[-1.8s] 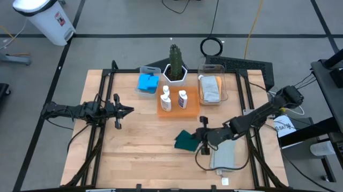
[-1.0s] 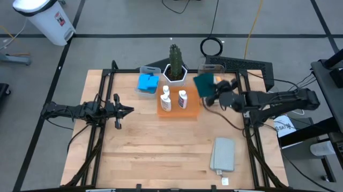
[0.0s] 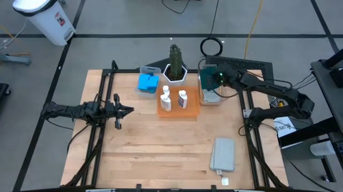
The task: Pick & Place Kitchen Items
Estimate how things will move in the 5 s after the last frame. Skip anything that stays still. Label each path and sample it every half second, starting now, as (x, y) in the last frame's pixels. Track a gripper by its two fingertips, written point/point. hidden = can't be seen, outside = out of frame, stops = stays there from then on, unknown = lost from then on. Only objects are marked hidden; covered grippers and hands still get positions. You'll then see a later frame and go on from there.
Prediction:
dark green scouring pad: (209, 78) (208, 82) (209, 84) stops
robot's right gripper: (214, 75)/(214, 75) (211, 79)/(211, 79) (210, 83)/(210, 83) (211, 84)/(213, 83) (211, 79)/(217, 77) (211, 82)/(211, 82) (208, 85)/(208, 84) (207, 87)/(207, 87) (209, 94)/(209, 94) (205, 94)/(205, 94) (199, 124)/(199, 124)

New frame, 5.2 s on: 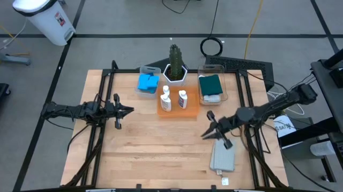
grey sponge with tag: (222, 154) (222, 154) (222, 154) (217, 155) (211, 153) (204, 151) (199, 150) (199, 150) (199, 150) (199, 152) (199, 154)
robot's right gripper: (201, 137)/(201, 136) (197, 156)/(193, 144) (218, 160)/(218, 153) (221, 156)/(221, 155) (198, 152)/(198, 152) (189, 154)/(189, 154) (188, 146)/(188, 143) (200, 141)/(201, 131) (202, 141)/(203, 134) (203, 146)/(203, 141) (204, 146)/(204, 146)

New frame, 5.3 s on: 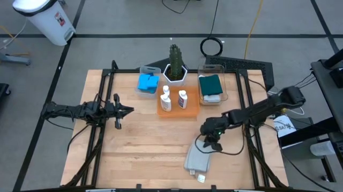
grey sponge with tag: (199, 155) (199, 136) (208, 102) (213, 85) (215, 87) (216, 85) (213, 75) (211, 72) (210, 73) (211, 82) (211, 85)
robot's right gripper: (203, 146)/(203, 146) (205, 134)/(205, 134) (212, 103)/(212, 103) (225, 67)/(225, 67) (211, 72)/(211, 72) (224, 76)/(224, 76) (220, 64)/(220, 64) (217, 54)/(217, 54) (214, 67)/(214, 67) (215, 88)/(215, 88) (214, 93)/(214, 93)

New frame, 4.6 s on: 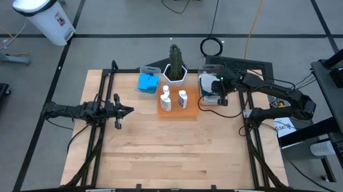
robot's right gripper: (214, 91)/(214, 91) (214, 94)/(214, 94) (211, 94)/(212, 92) (208, 84)/(210, 79) (213, 96)/(213, 96) (213, 90)/(213, 90) (211, 76)/(211, 76) (210, 89)/(210, 89) (211, 80)/(211, 80) (219, 84)/(219, 84) (213, 95)/(213, 95)

